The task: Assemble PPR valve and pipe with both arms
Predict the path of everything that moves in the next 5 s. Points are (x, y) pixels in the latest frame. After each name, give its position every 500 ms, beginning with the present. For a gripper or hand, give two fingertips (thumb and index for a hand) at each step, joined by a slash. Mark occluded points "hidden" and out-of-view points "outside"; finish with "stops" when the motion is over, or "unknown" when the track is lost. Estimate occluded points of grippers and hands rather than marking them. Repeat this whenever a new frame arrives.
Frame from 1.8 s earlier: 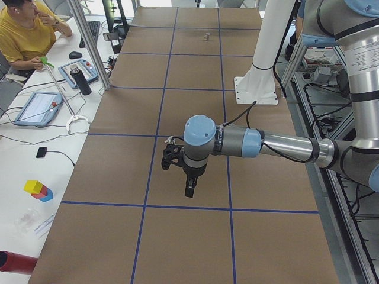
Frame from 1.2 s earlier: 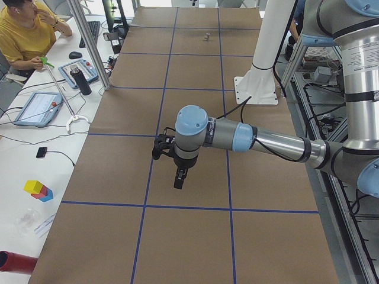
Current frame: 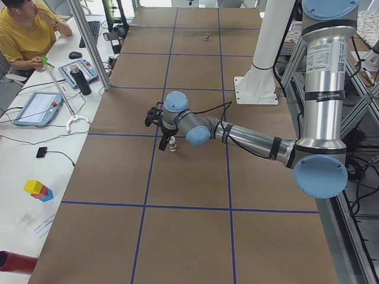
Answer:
white PPR valve: (172, 144) (172, 144) (172, 144) (172, 144) (172, 133) (172, 118) (176, 103) (180, 88) (183, 83) stops
hand on the right: (39, 13)/(35, 10) (44, 13)/(40, 10) (48, 14)/(45, 11) (44, 16)/(40, 17) (41, 14)/(37, 16) (39, 12)/(35, 12) stops
robot's left gripper: (162, 149)/(169, 134) (169, 147)/(174, 134) (169, 149)/(173, 136) (170, 149)/(173, 138) (171, 145)/(173, 138) (171, 121)/(172, 116) (177, 96)/(177, 91) (180, 87)/(179, 82) (184, 85)/(183, 81) (186, 86)/(185, 81) (186, 85)/(185, 77)

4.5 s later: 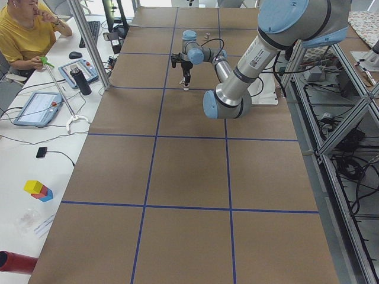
hand on the right: (40, 12)/(34, 12) (40, 12)/(35, 12) (40, 12)/(35, 11) (40, 12)/(36, 11) (40, 12)/(37, 8) (40, 12)/(37, 6) (40, 13)/(38, 5) (41, 13)/(39, 6) (41, 13)/(39, 9) (43, 14)/(39, 16) (43, 13)/(40, 14)
robot's left gripper: (186, 86)/(185, 81) (186, 85)/(185, 77) (183, 83)/(183, 74) (173, 103)/(178, 93) (148, 141)/(161, 129) (150, 177)/(163, 160) (153, 183)/(167, 166) stops
robot's right gripper: (190, 8)/(187, 4) (190, 8)/(187, 4) (190, 8)/(187, 4) (189, 10)/(187, 6) (190, 15)/(189, 11) (194, 24)/(193, 20) (204, 31)/(202, 27) (207, 37)/(205, 32) (209, 40)/(206, 35) stops

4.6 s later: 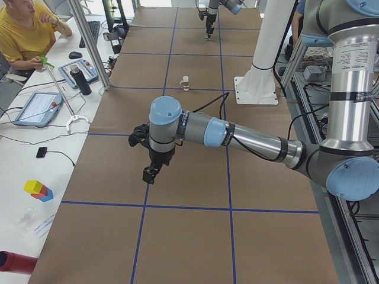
small metal pipe fitting: (207, 37) (206, 37) (205, 38) (202, 39) (192, 41) (181, 44) (178, 57) (180, 66) (184, 74) stops
hand on the right: (43, 15)/(39, 18) (43, 12)/(40, 13) (43, 10)/(40, 7) (43, 9)/(40, 4) (41, 10)/(37, 5) (39, 10)/(34, 7) (39, 11)/(35, 7) (39, 11)/(36, 6) (40, 11)/(37, 6) (41, 10)/(38, 5) (42, 10)/(40, 4)
robot's left gripper: (151, 182)/(166, 166) (152, 183)/(166, 166) (153, 184)/(167, 167) (161, 193)/(173, 175) (180, 208)/(186, 187) (193, 214)/(198, 192) stops
robot's right gripper: (208, 40)/(207, 36) (208, 40)/(206, 37) (207, 39)/(206, 38) (203, 40)/(202, 39) (190, 42)/(190, 41) (180, 43)/(180, 41) (178, 58)/(178, 56) (182, 72)/(183, 70) (185, 75)/(185, 73) stops

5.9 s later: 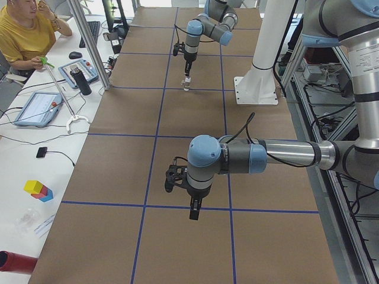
hand on the right: (41, 9)/(40, 3) (42, 11)/(40, 4) (42, 12)/(40, 6) (43, 16)/(41, 10) (44, 26)/(42, 25) (45, 36)/(44, 39) (47, 44)/(45, 49) (49, 43)/(47, 49) (49, 43)/(46, 48) stops
robot's left gripper: (194, 216)/(197, 193) (194, 216)/(198, 193) (194, 216)/(198, 193) (194, 216)/(198, 194) (199, 223)/(202, 200) (198, 220)/(198, 197) (189, 210)/(191, 188) (186, 204)/(189, 183) stops
robot's right gripper: (186, 77)/(187, 74) (186, 77)/(187, 74) (186, 79)/(188, 72) (183, 75)/(185, 66) (167, 55)/(169, 48) (160, 30)/(159, 23) (172, 18)/(170, 13) (187, 15)/(185, 9) (190, 9)/(190, 3) stops

